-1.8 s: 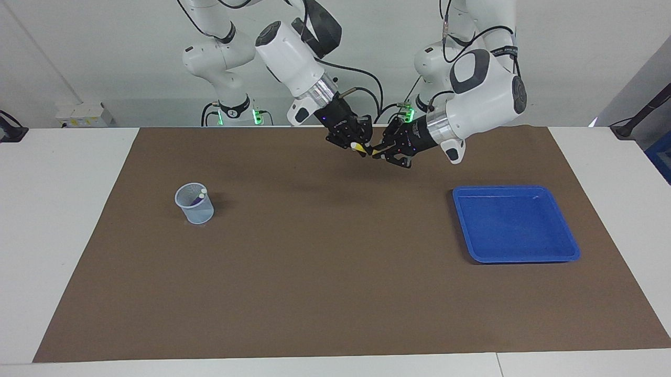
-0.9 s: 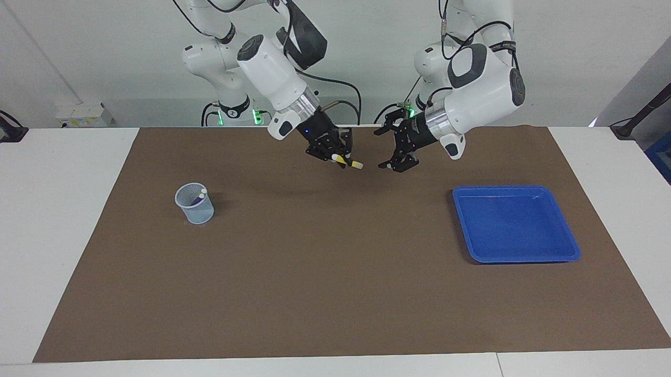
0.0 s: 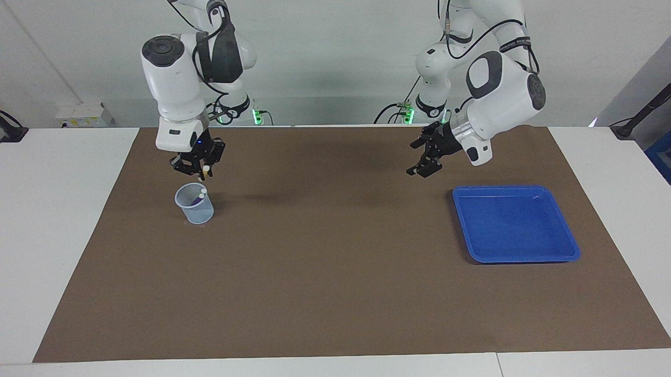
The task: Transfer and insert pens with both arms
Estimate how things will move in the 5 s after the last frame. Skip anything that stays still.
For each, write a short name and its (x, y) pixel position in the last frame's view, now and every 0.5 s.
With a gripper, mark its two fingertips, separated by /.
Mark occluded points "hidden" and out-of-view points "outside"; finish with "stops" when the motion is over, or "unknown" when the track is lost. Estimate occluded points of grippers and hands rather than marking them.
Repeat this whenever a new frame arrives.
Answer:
yellow pen: (206, 172) (194, 190) (193, 200) stops
robot's left gripper: (411, 173)/(413, 148) (444, 171)/(454, 152) (452, 171)/(468, 155) (473, 171)/(491, 157) (482, 170)/(503, 158) (489, 169)/(511, 157) (500, 165)/(524, 154) (522, 150)/(550, 144) (515, 149)/(545, 143) (515, 147)/(546, 141) (509, 148)/(541, 144)
robot's right gripper: (203, 178)/(209, 175) (193, 193)/(199, 190) (190, 202)/(196, 198) (170, 204)/(199, 189) (150, 169)/(187, 157) (163, 169)/(201, 160) (158, 168)/(196, 161) stops

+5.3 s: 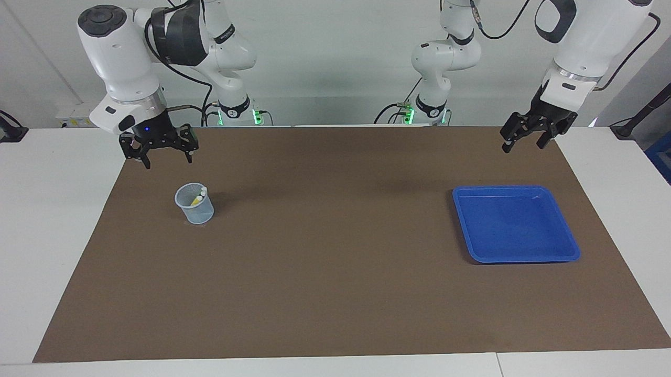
robot's right gripper: (149, 166)/(188, 161) (141, 160)/(181, 156) (137, 160)/(177, 156) (139, 161)/(178, 158) (138, 161)/(177, 158) (137, 161)/(176, 158) (135, 162)/(174, 159) (131, 162)/(171, 159) (133, 156)/(172, 153) stops

